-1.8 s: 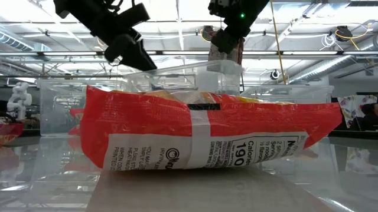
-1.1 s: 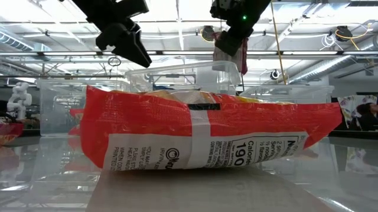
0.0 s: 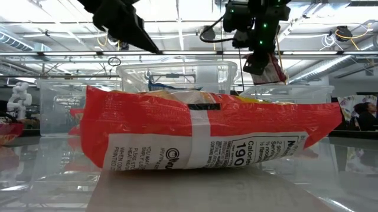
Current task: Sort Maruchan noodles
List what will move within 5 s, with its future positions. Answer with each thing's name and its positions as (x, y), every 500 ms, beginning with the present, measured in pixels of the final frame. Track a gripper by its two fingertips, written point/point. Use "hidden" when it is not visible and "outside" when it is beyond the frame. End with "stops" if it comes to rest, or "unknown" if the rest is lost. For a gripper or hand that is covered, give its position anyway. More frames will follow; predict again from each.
dark red ramen packet: (267, 68) (273, 75) hidden hidden hidden hidden hidden hidden hidden hidden hidden
robot's left gripper: (157, 52)/(154, 52) (137, 53)/(134, 55) (128, 67)/(123, 68) (124, 68)/(119, 68) (124, 64)/(118, 61) (121, 30)/(118, 25) outside outside outside outside outside
robot's right gripper: (257, 64)/(259, 57) (264, 72)/(265, 66) (264, 77)/(268, 68) (254, 61)/(263, 54) (230, 26)/(240, 29) (219, 1)/(229, 9) outside/(207, 6) outside outside/(213, 22) (266, 26)/(257, 65) (286, 94)/(269, 116)

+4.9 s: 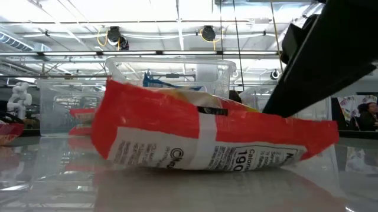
orange chicken ramen packet: (206, 131) (176, 132) (158, 133) (155, 131) (152, 129) (151, 131) (147, 111) (143, 56) (139, 1) (142, 3) (144, 9)
robot's left gripper: outside outside outside outside outside outside outside outside outside outside outside/(130, 13)
robot's right gripper: (289, 92)/(271, 116) (236, 87)/(237, 101) (280, 88)/(272, 98) (263, 137)/(258, 134) (265, 111)/(258, 116) (265, 150)/(257, 142) (248, 151)/(246, 148) (216, 51)/(216, 52) outside outside (183, 10)/(183, 11)

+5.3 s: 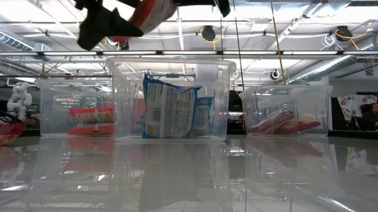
orange chicken ramen packet: (145, 16) (143, 15) (149, 13) (144, 9) (126, 3) (115, 12) (107, 37) (99, 59) (99, 74) (99, 89) (99, 98)
robot's left gripper: (144, 7)/(143, 33) outside/(152, 23) (153, 0)/(154, 12) outside/(151, 8) outside (122, 1)/(126, 5) (115, 33)/(117, 37) (105, 61)/(107, 67) (104, 73)/(107, 80) (105, 72)/(110, 78) (93, 47)/(97, 41)
robot's right gripper: (175, 0)/(175, 1) (172, 7)/(172, 8) (172, 5)/(173, 7) outside/(185, 0) outside outside outside outside stops

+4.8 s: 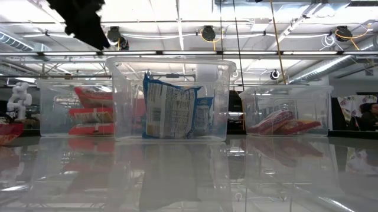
robot's left gripper: (104, 51)/(110, 50) (91, 42)/(89, 29) (86, 17)/outside (89, 6)/outside outside (89, 4)/outside (41, 65)/(11, 53) outside outside outside outside
robot's right gripper: outside outside outside outside/(47, 24) outside outside/(21, 125) outside/(16, 136) outside/(17, 130) outside/(10, 132) outside/(26, 125) outside/(33, 112)

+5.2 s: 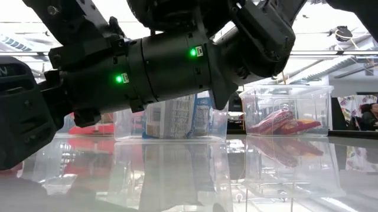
red and yellow roast beef ramen packet: hidden (2, 134) (2, 134) (4, 138) (9, 128) (15, 118) (20, 107) (25, 92) (28, 91) (31, 92) (35, 94)
robot's left gripper: outside outside (3, 101)/outside (5, 101)/outside (4, 68)/outside (10, 21)/outside (7, 10)/outside (10, 29)/outside outside outside outside
robot's right gripper: outside/(24, 120) (16, 147)/(43, 121) (19, 171)/(34, 150) (31, 166)/(34, 163) (34, 133)/(34, 133) (54, 88)/(54, 88) (52, 94)/(52, 94) (68, 60)/(68, 60) (72, 52)/(72, 52) (81, 48)/(81, 48) (80, 47)/(80, 47)

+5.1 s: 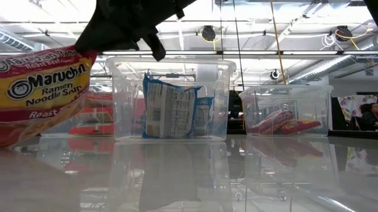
red and yellow roast beef ramen packet: (35, 94) (44, 102) (48, 103) (51, 103) (54, 93) (64, 79) (85, 79) (120, 72) (179, 29) (228, 11) (254, 35)
robot's left gripper: outside (40, 94)/(12, 108) (47, 92)/(27, 108) (32, 92)/(20, 100) (31, 81)/(17, 87) (42, 67)/(30, 71) (70, 70)/(62, 75) (86, 55)/(78, 61) (95, 9)/(87, 2) (94, 7)/outside (98, 10)/(91, 3)
robot's right gripper: (82, 49)/(82, 49) (90, 59)/(90, 59) (93, 78)/(93, 78) (94, 72)/(95, 73) (88, 27)/(102, 36) (63, 54)/(83, 60) (75, 84)/(83, 81) (115, 73)/(117, 72) (177, 19)/(176, 22) outside (252, 36)/(252, 36)

